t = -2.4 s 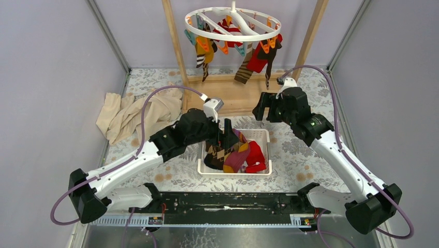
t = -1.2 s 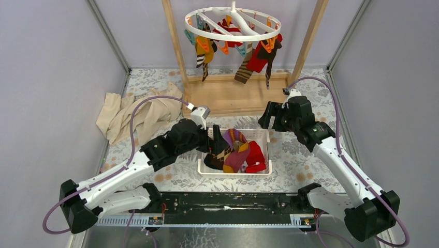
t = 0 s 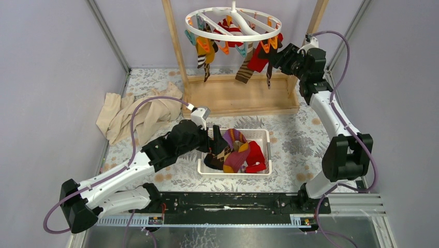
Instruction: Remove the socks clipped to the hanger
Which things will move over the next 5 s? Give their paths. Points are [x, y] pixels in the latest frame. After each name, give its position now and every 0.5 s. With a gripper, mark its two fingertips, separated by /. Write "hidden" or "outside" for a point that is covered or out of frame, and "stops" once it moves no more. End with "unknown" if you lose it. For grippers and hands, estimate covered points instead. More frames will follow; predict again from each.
dark brown sock with striped cuff: [271, 60] [271, 59] [273, 58] [274, 60] [274, 67] [268, 75] [258, 80] [248, 85] [244, 86] [242, 88] [240, 88]
plain red sock: [262, 56] [261, 56] [260, 55] [261, 54] [265, 57] [266, 64] [264, 68] [263, 71] [263, 72] stops
tan and brown striped sock: [247, 64] [246, 63] [245, 64] [247, 63] [251, 66] [254, 72] stops
robot's left gripper: [211, 139]/[228, 144] [212, 138]/[229, 143] [214, 135]/[231, 140] [217, 135]/[233, 140] [220, 134]/[237, 139] [220, 133]/[236, 138] [224, 127]/[239, 134] [232, 114]/[246, 123] [242, 113]/[256, 123] [249, 110]/[253, 112] [248, 110]/[248, 110]
robot's right gripper: [268, 57]/[276, 61] [269, 57]/[276, 60] [272, 60]/[272, 60] [277, 61]/[277, 61] [278, 75]/[278, 75] [265, 87]/[265, 87] [253, 97]/[253, 97] [247, 98]/[247, 98] [246, 98]/[246, 98] [245, 100]/[245, 100] [245, 102]/[246, 102]

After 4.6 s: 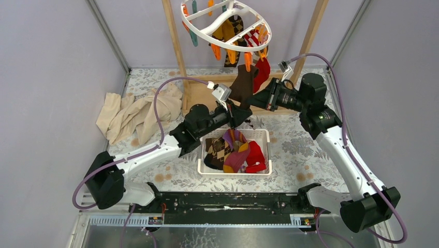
dark brown sock with striped cuff: [242, 88] [240, 88] [234, 84] [231, 82] [232, 85] [232, 90] [230, 101] [234, 123] [246, 141] [251, 149] [252, 153]
plain red sock: [261, 74] [260, 74] [260, 73] [260, 73] [260, 74] [259, 73] [262, 74] [265, 67] [270, 60] [269, 57] [269, 54]
tan and brown striped sock: [257, 71] [257, 71] [255, 76] [254, 77] [254, 77] [254, 76] [255, 77] [254, 73] [256, 69] [252, 65] [252, 61]
robot's left gripper: [250, 110]/[251, 111] [247, 110]/[247, 110] [236, 102]/[236, 102] [233, 102]/[233, 102] [234, 101]/[234, 101] [234, 101]/[234, 101] [234, 102]/[234, 102] [239, 116]/[239, 116] [253, 143]/[255, 144] [246, 144]/[257, 149] [231, 131]/[245, 138]
robot's right gripper: [245, 101]/[245, 101] [244, 102]/[247, 102] [247, 93]/[254, 93] [248, 65]/[258, 63] [241, 53]/[251, 50] [244, 53]/[248, 52] [240, 55]/[251, 52] [246, 82]/[260, 79] [255, 109]/[269, 108] [254, 128]/[266, 127] [239, 140]/[250, 137]

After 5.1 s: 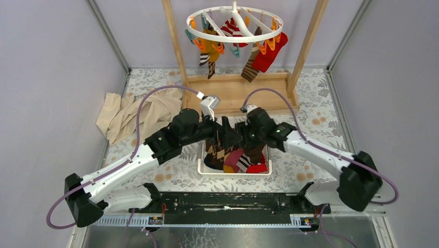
plain red sock: [270, 53] [269, 53] [269, 53] [268, 53] [269, 53] [268, 53] [267, 52] [266, 51] [265, 49] [275, 48] [285, 46]
tan and brown striped sock: [252, 60] [252, 61] [251, 61] [251, 61] [252, 61] [251, 62] [251, 60] [251, 57] [250, 55] [253, 53] [257, 52]
robot's left gripper: [228, 131]/[242, 137] [224, 134]/[239, 140] [223, 132]/[238, 138] [213, 137]/[228, 142] [216, 132]/[231, 138] [216, 133]/[231, 139] [215, 133]/[231, 139] [217, 133]/[233, 139] stops
robot's right gripper: [235, 144]/[247, 141] [229, 159]/[240, 154] [226, 146]/[238, 141] [217, 151]/[229, 145] [240, 104]/[254, 101] [278, 89]/[287, 94] [278, 67]/[284, 72] [273, 58]/[278, 61] [263, 56]/[266, 57] [266, 58]/[266, 58] [285, 51]/[285, 51]

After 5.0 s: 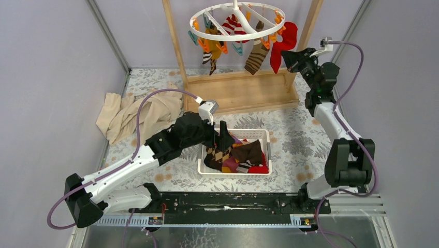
white round clip hanger: [237, 23] [233, 25] [233, 25] [232, 25] [228, 23] [224, 22] [223, 21] [223, 22] [225, 23] stops
plain red sock: [284, 46] [297, 51] [300, 55] [289, 59] [257, 66] [224, 72] [212, 66] [211, 75] [229, 89] [246, 83] [249, 84]
tan and brown striped sock: [257, 52] [259, 58] [273, 59] [266, 71] [261, 75] [256, 79] hidden [256, 72] [263, 73] stops
robot's left gripper: [219, 134]/[235, 140] [220, 135]/[236, 141] [220, 135]/[235, 142] [219, 137]/[234, 143] [218, 138]/[232, 144] [218, 138]/[232, 145] [217, 138]/[231, 145] [215, 137]/[230, 144] [217, 136]/[231, 142] [224, 127]/[238, 135] [224, 117]/[238, 126]
robot's right gripper: [283, 51]/[283, 51] [304, 57]/[304, 57] [312, 58]/[312, 58] [297, 58]/[297, 58] [246, 66]/[246, 66] [219, 66]/[219, 66] [203, 55]/[203, 55] [203, 69]/[203, 69] [225, 87]/[225, 87] [237, 93]/[237, 93] [246, 94]/[246, 94]

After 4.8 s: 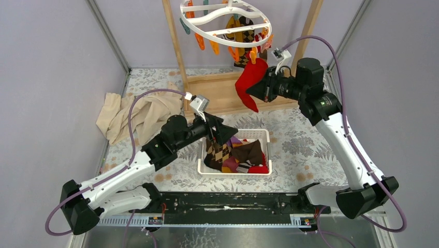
plain red sock: [250, 83] [248, 87] [247, 88] [248, 89] [246, 88] [243, 87] [240, 84] [239, 85] [239, 85] [238, 86] [232, 100]
tan and brown striped sock: [262, 71] [260, 73] [259, 74] [259, 75] [258, 76] [257, 78] [260, 75] [258, 78] stops
robot's left gripper: [224, 120]/[238, 129] [227, 110]/[240, 119] [233, 99]/[244, 108] [239, 100]/[247, 108] [245, 105]/[245, 105] [242, 104]/[242, 104] [234, 92]/[234, 92] stops
robot's right gripper: [246, 90]/[246, 90] [245, 97]/[245, 97] [245, 98]/[245, 98] [245, 99]/[245, 99] [246, 101]/[246, 101] [246, 103]/[252, 101] [251, 92]/[257, 89] [251, 69]/[259, 64] [248, 56]/[254, 53] [247, 51]/[251, 49] [248, 50]/[248, 50]

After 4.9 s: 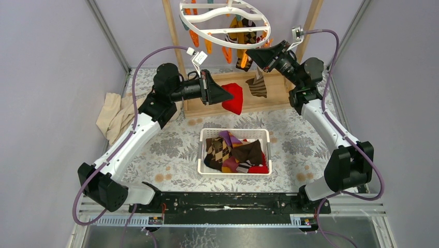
white round clip hanger: [225, 24] [226, 24] [227, 24] [227, 24] [228, 24] [228, 24] [229, 23] [233, 23] [241, 23] [248, 23] [246, 23]
plain red sock: [232, 97] [235, 118] [237, 138] [239, 145] [241, 147] stops
tan and brown striped sock: [257, 79] [260, 78] [262, 76] [262, 75] [262, 74] [263, 72] [265, 68] [271, 67] [285, 66] [299, 66] [282, 73]
robot's left gripper: [233, 95]/[233, 95] [229, 108]/[230, 108] [237, 133]/[239, 134] [234, 139]/[245, 142] [230, 133]/[242, 137] stops
robot's right gripper: [248, 50]/[248, 50] [247, 60]/[253, 57] [267, 66]/[275, 67] [272, 69]/[280, 72] [269, 73]/[278, 75] [258, 73]/[267, 75] [264, 65]/[264, 65] [277, 60]/[277, 60] [299, 55]/[299, 55] [307, 53]/[307, 53] [297, 61]/[297, 61]

